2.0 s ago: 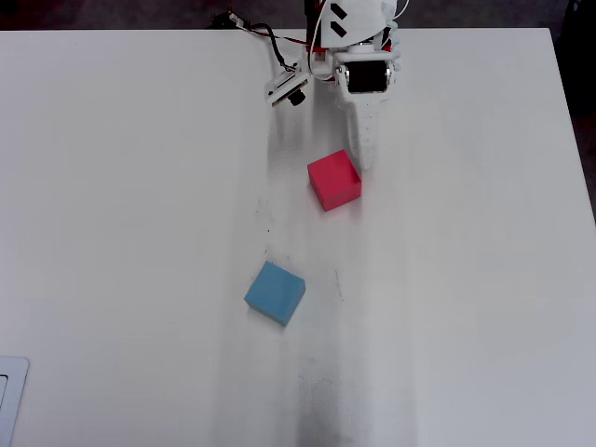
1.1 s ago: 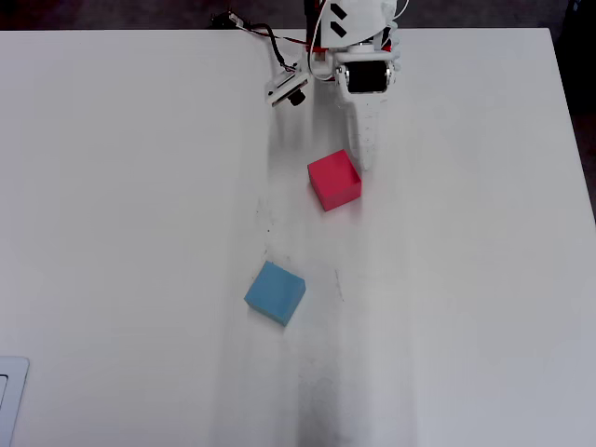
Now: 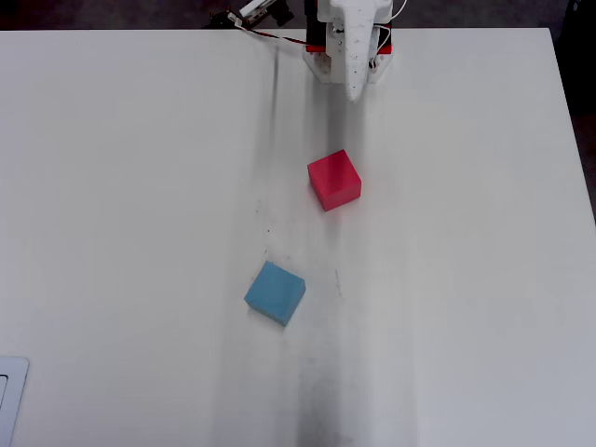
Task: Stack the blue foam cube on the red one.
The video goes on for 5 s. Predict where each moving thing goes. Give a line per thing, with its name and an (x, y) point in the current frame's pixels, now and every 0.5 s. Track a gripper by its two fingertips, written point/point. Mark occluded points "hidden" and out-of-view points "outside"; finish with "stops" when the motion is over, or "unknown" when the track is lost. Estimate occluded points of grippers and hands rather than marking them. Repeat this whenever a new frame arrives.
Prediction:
blue foam cube: (275, 293) (275, 293) (275, 293) (275, 293) (275, 293) (276, 292) (279, 280) (290, 236) (311, 198) (331, 160) (349, 145)
white robot gripper: (354, 101)/(353, 95) (286, 183)/(308, 152) (247, 250)/(285, 204) (241, 304)/(281, 252) (250, 319)/(283, 266) (256, 317)/(282, 271) (258, 302)/(285, 260) (268, 256)/(298, 216) (293, 218)/(316, 181) (317, 180)/(334, 146) (340, 166)/(348, 132)

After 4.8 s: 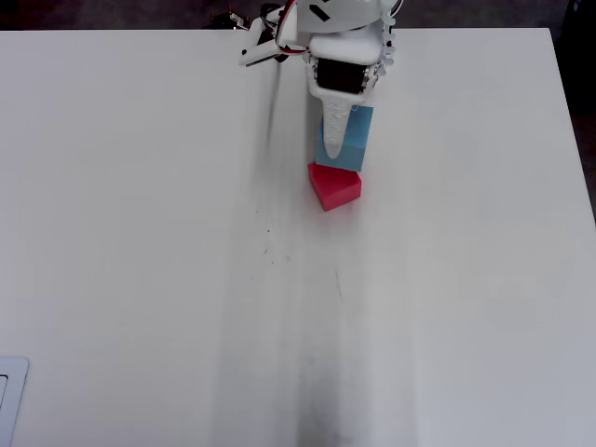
blue foam cube: (344, 137) (357, 156) (344, 159) (338, 163) (333, 163) (329, 162) stops
white robot gripper: (332, 157)/(345, 125) (351, 178)/(353, 143) (340, 180)/(343, 146) (335, 183)/(338, 150) (350, 168)/(345, 139) (364, 153)/(353, 128) (367, 147)/(354, 126) (362, 148)/(350, 130) (357, 148)/(347, 133) (363, 151)/(351, 137) (367, 153)/(354, 138)

